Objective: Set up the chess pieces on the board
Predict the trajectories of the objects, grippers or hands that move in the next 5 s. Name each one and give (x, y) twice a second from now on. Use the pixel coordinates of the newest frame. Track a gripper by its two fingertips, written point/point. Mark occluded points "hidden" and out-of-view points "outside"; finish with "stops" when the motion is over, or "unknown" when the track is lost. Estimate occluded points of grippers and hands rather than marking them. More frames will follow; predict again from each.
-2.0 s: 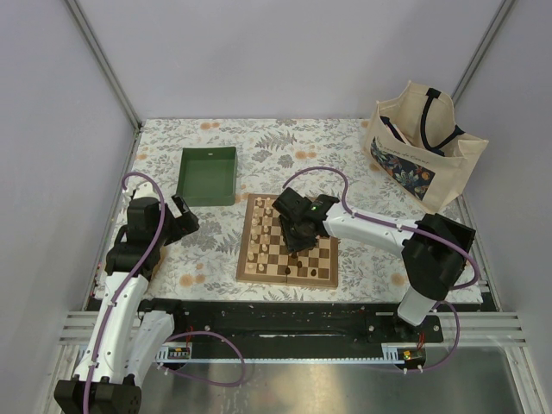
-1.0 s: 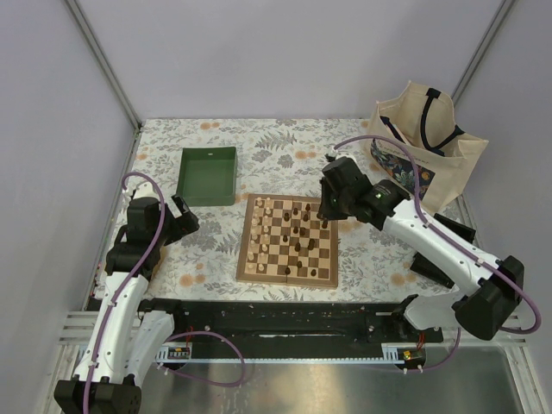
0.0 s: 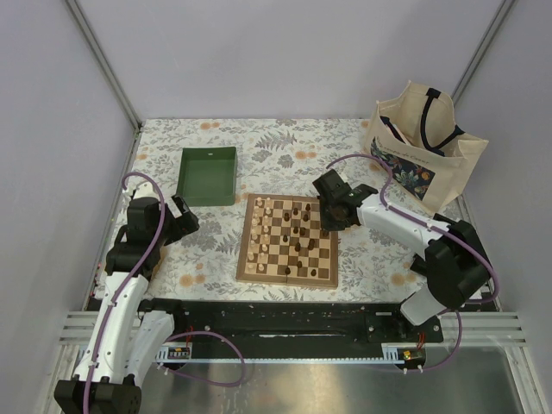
robot's right gripper: (325, 228)/(328, 228) (324, 228)/(327, 228) (322, 230)/(330, 230) (321, 223)/(333, 223) (320, 227)/(332, 226) (324, 228)/(329, 228) (324, 229)/(327, 228) (326, 230)/(329, 230) (325, 230)/(329, 230) (322, 229)/(332, 228) (316, 221)/(330, 220)

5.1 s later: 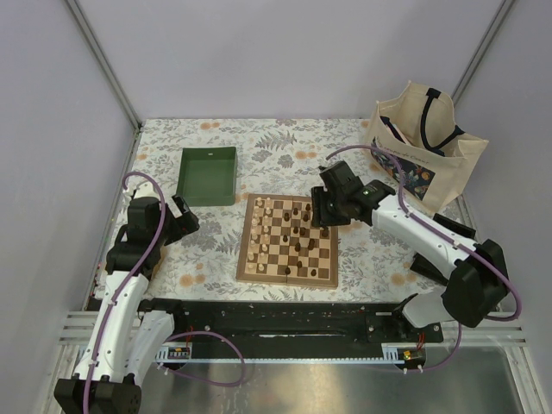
dark chess piece: (311, 244) (311, 244) (311, 244) (311, 244) (316, 237) (325, 242) stops
robot's right gripper: (313, 224)/(327, 223) (304, 237)/(318, 235) (306, 241)/(317, 239) (310, 243)/(315, 242) (315, 237)/(320, 236) (324, 245)/(329, 244) (324, 242)/(328, 242) stops

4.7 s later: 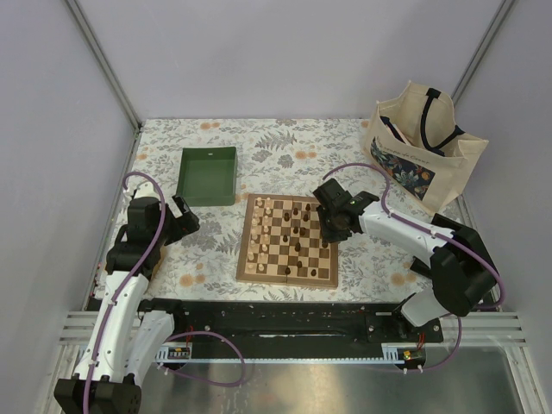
dark chess piece: (298, 247) (298, 247) (298, 247) (298, 247) (298, 247) (298, 247) (298, 247) (299, 245) (308, 244) (326, 254) (326, 253)
robot's right gripper: (325, 241)/(330, 240) (323, 241)/(331, 240) (323, 232)/(335, 231) (313, 223)/(325, 222) (297, 237)/(310, 234) (293, 246)/(306, 243) (293, 245)/(303, 242) (296, 245)/(300, 244) (307, 237)/(310, 236) (327, 252)/(330, 251) (326, 251)/(329, 251)

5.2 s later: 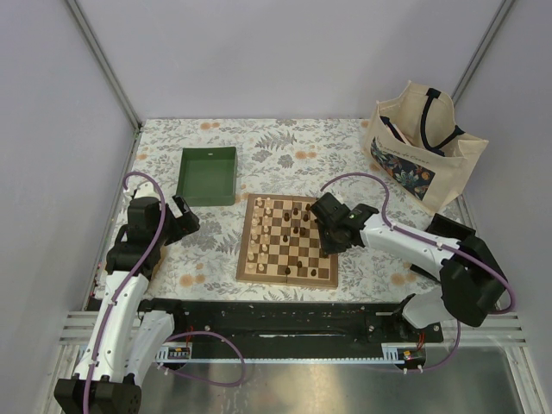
robot's right gripper: (325, 251)/(328, 251) (325, 250)/(329, 250) (324, 249)/(328, 248) (322, 249)/(330, 248) (317, 239)/(328, 238) (299, 232)/(312, 229) (296, 233)/(309, 229) (297, 233)/(309, 228) (299, 231)/(308, 227) stops

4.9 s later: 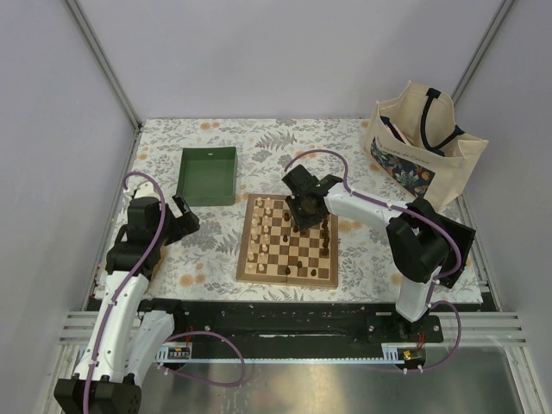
dark chess piece: (303, 231) (308, 231) (318, 239) (326, 255) (325, 262) stops
robot's right gripper: (300, 229)/(306, 226) (301, 226)/(306, 224) (316, 235)/(321, 234) (327, 256)/(332, 255) (323, 258)/(328, 256) (323, 259)/(328, 258) (324, 259)/(327, 258) (323, 258)/(326, 257) (323, 256)/(326, 255) (322, 258)/(328, 256) (321, 248)/(331, 246)

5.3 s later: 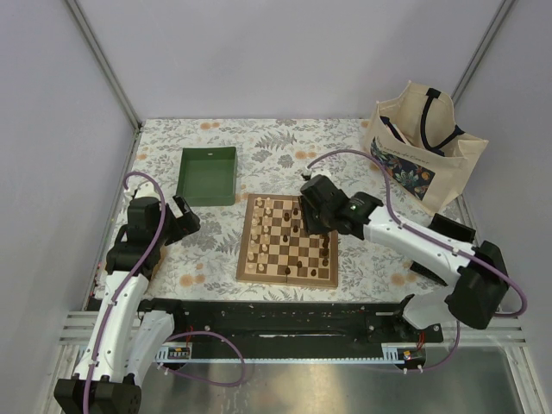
dark chess piece: (286, 216) hidden hidden hidden (286, 216) (286, 216) (290, 216) (303, 223) (325, 251) (329, 270) (326, 273)
robot's right gripper: (305, 227)/(316, 225) (287, 227)/(298, 224) (286, 217)/(297, 215) (280, 218)/(291, 216) (282, 217)/(292, 215) (283, 216)/(292, 214) (285, 215)/(289, 215) (303, 219)/(307, 218) (326, 254)/(330, 253) (327, 270)/(331, 269) (324, 271)/(327, 270)

